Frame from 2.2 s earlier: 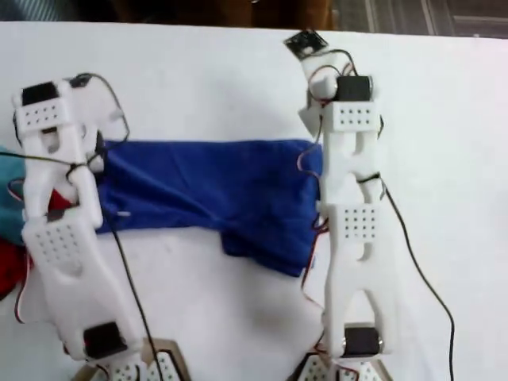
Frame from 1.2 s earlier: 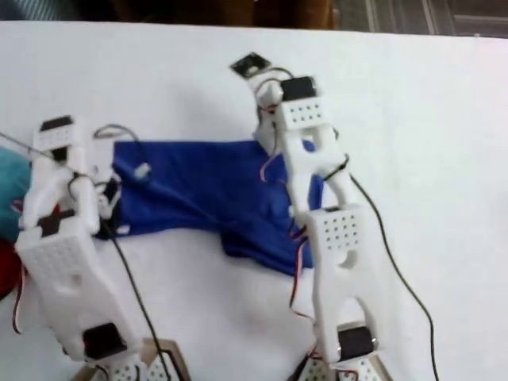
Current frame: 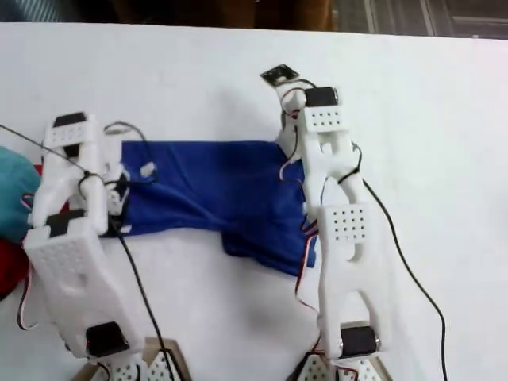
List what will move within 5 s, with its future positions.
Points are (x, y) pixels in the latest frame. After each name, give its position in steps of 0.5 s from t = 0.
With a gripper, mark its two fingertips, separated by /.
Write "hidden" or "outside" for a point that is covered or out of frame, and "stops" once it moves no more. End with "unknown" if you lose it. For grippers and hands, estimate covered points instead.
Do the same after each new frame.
left gripper: (113, 217)/(103, 213) (94, 226)/(84, 221) (79, 208)/(69, 203) (90, 197)/(80, 192) (101, 186)/(92, 181) (107, 179)/(98, 175) stops
right gripper: (292, 159)/(298, 152) (302, 156)/(309, 149) (306, 150)/(313, 144) (287, 179)/(290, 171) (269, 207)/(268, 197) (257, 223)/(254, 212) (255, 221)/(252, 208) (244, 227)/(241, 215) (241, 225)/(238, 214) (241, 221)/(237, 211) (235, 205)/(233, 196)

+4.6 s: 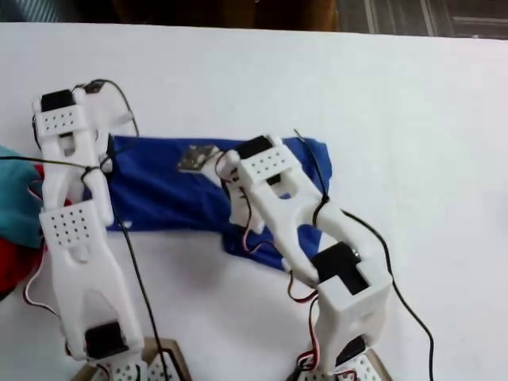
right gripper: (240, 221)/(237, 210) (235, 204)/(233, 195) (234, 201)/(232, 193) (236, 203)/(234, 195) (237, 221)/(235, 211) (237, 232)/(235, 222) (239, 231)/(237, 221) (241, 228)/(239, 217) (264, 234)/(262, 223) (274, 237)/(271, 226) (277, 227)/(275, 217)

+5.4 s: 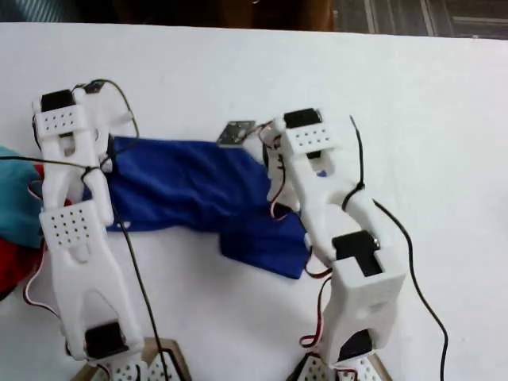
right gripper: (282, 208)/(280, 199) (272, 189)/(271, 180) (281, 213)/(279, 201) (281, 235)/(279, 222) (281, 240)/(279, 227) (282, 236)/(281, 224) (290, 237)/(288, 226) (290, 238)/(288, 227) (288, 225)/(287, 215) (285, 214)/(284, 205) (285, 226)/(284, 216)

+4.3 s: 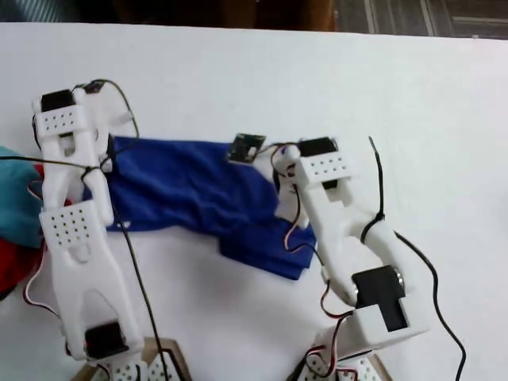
right gripper: (285, 209)/(284, 200) (285, 221)/(284, 212) (285, 233)/(284, 223) (286, 245)/(284, 235) (283, 227)/(283, 217) (281, 209)/(281, 200) (278, 196)/(279, 188) (275, 187)/(276, 179) (272, 179)/(273, 171) (273, 179)/(273, 169) (270, 217)/(267, 201)

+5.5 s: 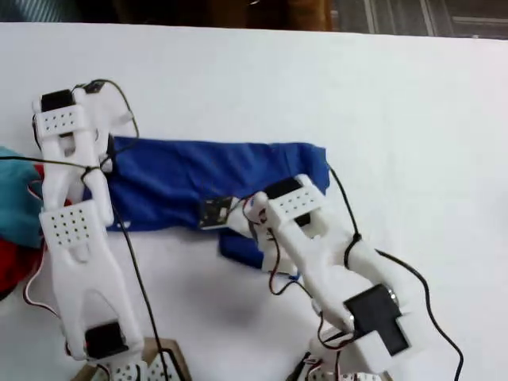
blue t-shirt: (214, 199) (214, 199) (214, 202) (211, 194) (209, 189) (209, 187) (212, 195) (213, 199) (213, 199) (212, 198) (210, 195)
right gripper: (269, 260)/(265, 244) (267, 261)/(263, 247) (265, 258)/(262, 248) (263, 227)/(261, 219) (261, 207)/(260, 199) (262, 191)/(261, 183) (264, 178)/(262, 164) (281, 223)/(278, 204) (278, 256)/(274, 238) (274, 252)/(271, 239) (270, 227)/(268, 218)

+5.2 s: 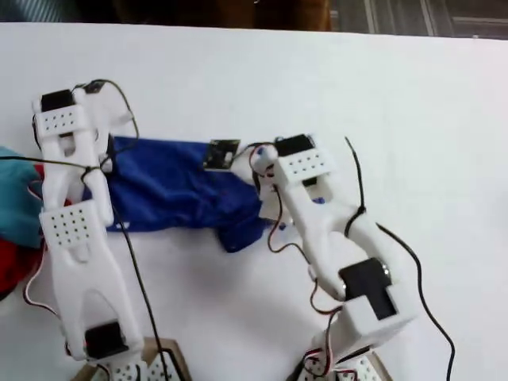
left gripper: (107, 179)/(98, 175) (107, 179)/(98, 175) (107, 179)/(98, 175) (108, 177)/(99, 171) (110, 173)/(100, 166) (124, 178)/(115, 173) stops
right gripper: (268, 214)/(266, 206) (272, 216)/(270, 209) (276, 219)/(274, 212) (278, 221)/(276, 213) (278, 221)/(276, 213) (278, 221)/(276, 213) (277, 216)/(275, 208) (272, 208)/(270, 200) (281, 193)/(279, 181) (294, 175)/(292, 160) (302, 165)/(300, 148)

